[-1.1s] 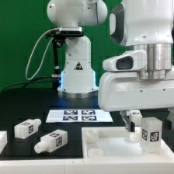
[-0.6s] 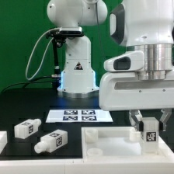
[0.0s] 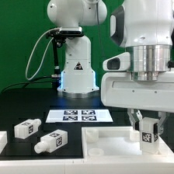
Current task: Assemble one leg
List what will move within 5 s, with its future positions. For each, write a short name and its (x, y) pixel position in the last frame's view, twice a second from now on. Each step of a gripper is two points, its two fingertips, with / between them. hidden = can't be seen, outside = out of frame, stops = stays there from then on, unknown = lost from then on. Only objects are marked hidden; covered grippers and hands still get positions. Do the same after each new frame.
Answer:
white square table leg with tags: (149, 136) (151, 137) (152, 137) (152, 137) (152, 137) (150, 137) (151, 137) (151, 137) stops
gripper: (142, 131)/(155, 133) (147, 129)/(153, 134) (142, 128)/(167, 135) (138, 131)/(170, 134) (138, 133)/(164, 134) (144, 133)/(158, 135) (148, 132)/(156, 135) (152, 132)/(154, 136) (145, 131)/(166, 136) (139, 133)/(168, 136) (138, 131)/(171, 130)

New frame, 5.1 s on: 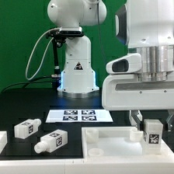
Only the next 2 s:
white square table leg with tags: (153, 138) (151, 137) (151, 137) (149, 137) (147, 137)
white square tabletop: (126, 144) (126, 143) (125, 143) (123, 142) (122, 143)
gripper: (140, 131)/(168, 130) (144, 130)/(158, 132) (151, 129)/(157, 133) (152, 128)/(154, 133) (149, 129)/(148, 134)

